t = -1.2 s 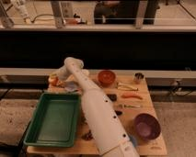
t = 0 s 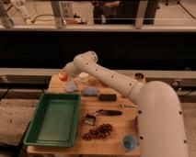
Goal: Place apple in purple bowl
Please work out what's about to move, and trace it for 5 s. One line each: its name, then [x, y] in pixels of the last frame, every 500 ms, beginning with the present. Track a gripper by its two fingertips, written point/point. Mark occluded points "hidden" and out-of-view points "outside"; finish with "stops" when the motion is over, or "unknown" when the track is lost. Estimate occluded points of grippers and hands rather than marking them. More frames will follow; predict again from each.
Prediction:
red-yellow apple: [63, 77] [70, 78] [81, 83] [92, 88] [105, 95] [117, 103] [127, 109] [137, 115] [144, 120] [148, 123] [149, 123]
robot's right gripper: [63, 77]/[62, 76] [70, 78]/[69, 77] [83, 84]/[83, 83] [91, 90]/[91, 89] [106, 95]/[106, 94] [115, 103]/[114, 102] [127, 109]/[127, 107] [138, 114]/[138, 112] [144, 120]/[143, 118] [148, 123]/[148, 121] [153, 126]/[152, 124]

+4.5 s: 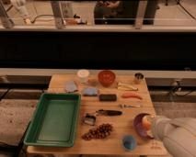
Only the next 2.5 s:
red-yellow apple: [148, 123] [149, 123] [151, 124] [149, 121] [142, 116] [152, 130]
robot's right gripper: [148, 123]/[148, 121] [153, 126]/[152, 124] [151, 124]/[151, 122] [150, 126]/[148, 113] [145, 128]/[140, 103] [142, 126]/[137, 101]

